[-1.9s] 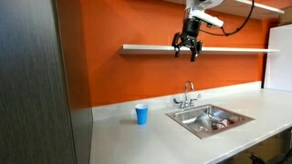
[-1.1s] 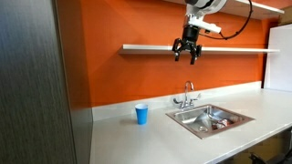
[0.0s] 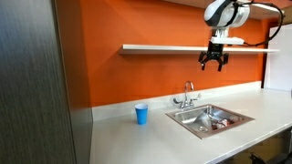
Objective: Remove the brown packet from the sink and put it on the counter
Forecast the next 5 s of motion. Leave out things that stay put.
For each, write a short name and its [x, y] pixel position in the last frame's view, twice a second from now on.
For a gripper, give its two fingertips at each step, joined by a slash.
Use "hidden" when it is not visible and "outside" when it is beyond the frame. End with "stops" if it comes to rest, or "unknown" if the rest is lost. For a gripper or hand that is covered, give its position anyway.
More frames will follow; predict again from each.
gripper: [219, 71]/[204, 70] [225, 80]/[210, 79] [228, 89]/[213, 88] [232, 99]/[217, 98] [235, 105]/[220, 104] [235, 104]/[219, 104] [235, 106]/[220, 106] [234, 109]/[219, 109] [235, 113]/[220, 112] [232, 119]/[218, 119] [231, 123]/[217, 123]

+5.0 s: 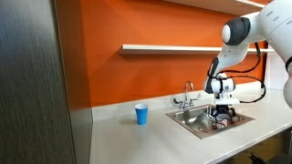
brown snack packet: [224, 125] [224, 125] [224, 125] [224, 125] [224, 125] [223, 124] [220, 119] [218, 114] [215, 112] [213, 112] [210, 113]
gripper: [231, 123]/[217, 123] [229, 123]/[216, 124] [230, 124]/[217, 124] [227, 125]/[220, 125] [223, 125]/[223, 125] [223, 124]/[223, 124] [219, 117]/[219, 117] [217, 111]/[217, 111] [216, 109]/[216, 109] [214, 109]/[213, 109] [211, 109]/[211, 109]

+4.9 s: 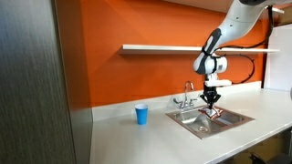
brown snack packet: [211, 113] [204, 114] [197, 117] [190, 121] [185, 127] [184, 131] stops
gripper: [211, 109]/[211, 109] [206, 109]/[205, 109] [197, 112]/[197, 112] [191, 116]/[190, 116] [186, 122]/[185, 122] [184, 127]/[184, 127] [185, 126]/[181, 128] [186, 119]/[177, 124] [186, 114]/[177, 118] [192, 109]/[183, 112] [203, 105]/[193, 108]

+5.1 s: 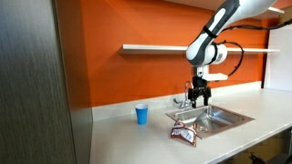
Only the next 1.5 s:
gripper: [205, 105]/[195, 108] [211, 106]/[200, 108] [211, 106]/[200, 108] unknown

